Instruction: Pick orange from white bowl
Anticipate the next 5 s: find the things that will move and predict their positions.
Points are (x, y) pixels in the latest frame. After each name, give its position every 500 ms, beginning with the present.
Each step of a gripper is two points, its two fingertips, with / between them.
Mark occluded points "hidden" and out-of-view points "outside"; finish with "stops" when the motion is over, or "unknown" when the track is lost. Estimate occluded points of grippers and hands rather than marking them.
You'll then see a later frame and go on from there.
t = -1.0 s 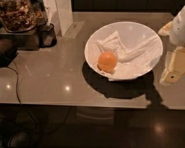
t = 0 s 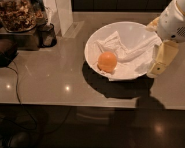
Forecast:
robot gripper: (150, 76)/(147, 29) (143, 73)/(141, 29) (136, 70)/(136, 29) (129, 67)/(131, 31) (124, 63)/(127, 37) (118, 62)/(120, 41) (109, 66)/(108, 46) (104, 66)/(102, 47) (102, 66)/(101, 47) (104, 68)/(103, 49) (103, 71)/(101, 53)

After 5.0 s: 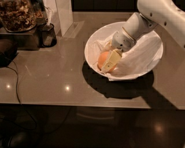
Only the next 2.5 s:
orange: (107, 62) (107, 62) (107, 61) (111, 57) (118, 50) (131, 48)
robot gripper: (103, 71)/(101, 53) (103, 71)/(101, 55) (102, 70)/(102, 56) (105, 66)/(105, 51) (112, 58)/(112, 42) (124, 57)/(124, 38)

